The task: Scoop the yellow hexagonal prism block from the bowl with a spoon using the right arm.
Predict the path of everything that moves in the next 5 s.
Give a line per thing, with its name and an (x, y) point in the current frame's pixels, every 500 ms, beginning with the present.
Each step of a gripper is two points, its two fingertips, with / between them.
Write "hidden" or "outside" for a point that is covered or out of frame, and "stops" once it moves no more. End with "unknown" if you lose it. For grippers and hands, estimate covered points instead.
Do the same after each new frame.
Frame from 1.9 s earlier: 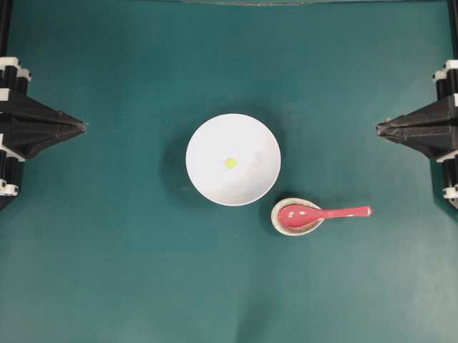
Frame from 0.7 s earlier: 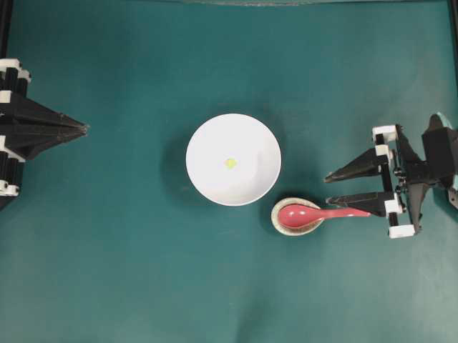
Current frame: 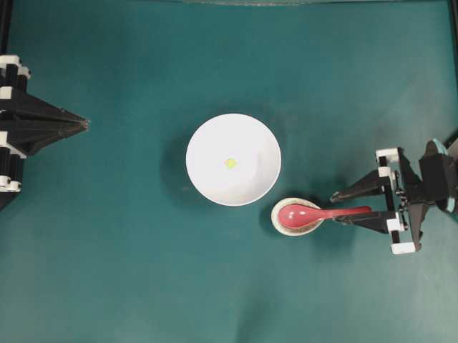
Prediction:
red spoon: (319, 214) (319, 214) (319, 214) (318, 215) (316, 215) (302, 199) (284, 179) (268, 161) (251, 158) (235, 154) (231, 148)
yellow hexagonal block: (230, 163) (230, 163) (230, 163) (230, 163) (230, 163) (230, 163) (230, 163) (230, 163) (218, 154) (207, 146) (202, 139)
robot's right gripper: (343, 227)/(338, 190) (341, 229)/(337, 193) (341, 232)/(337, 197) (338, 229)/(335, 204) (338, 231)/(334, 205) (315, 207)/(314, 180) (290, 174)/(291, 150) (278, 170)/(280, 146) (272, 170)/(274, 147) (243, 159)/(246, 135) (238, 153)/(241, 129)

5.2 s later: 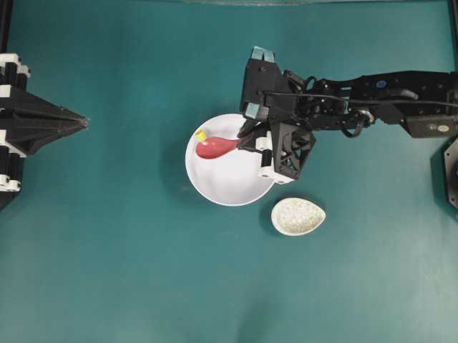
red spoon: (230, 145) (231, 144) (231, 144) (236, 146) (260, 153) (268, 156) (261, 156) (238, 151) (233, 142) (234, 133) (253, 123)
yellow hexagonal block: (200, 135) (203, 132) (215, 144) (248, 177) (222, 154) (222, 154) (222, 154) (205, 151) (201, 143) (202, 133) (228, 122)
robot's right gripper: (239, 151)/(242, 127) (241, 150)/(244, 126) (241, 149)/(244, 125) (244, 152)/(246, 126) (278, 164)/(280, 138) (278, 165)/(281, 141) (268, 163)/(273, 140) (246, 156)/(251, 134) (236, 151)/(241, 128) (242, 144)/(245, 117) (281, 134)/(283, 104)

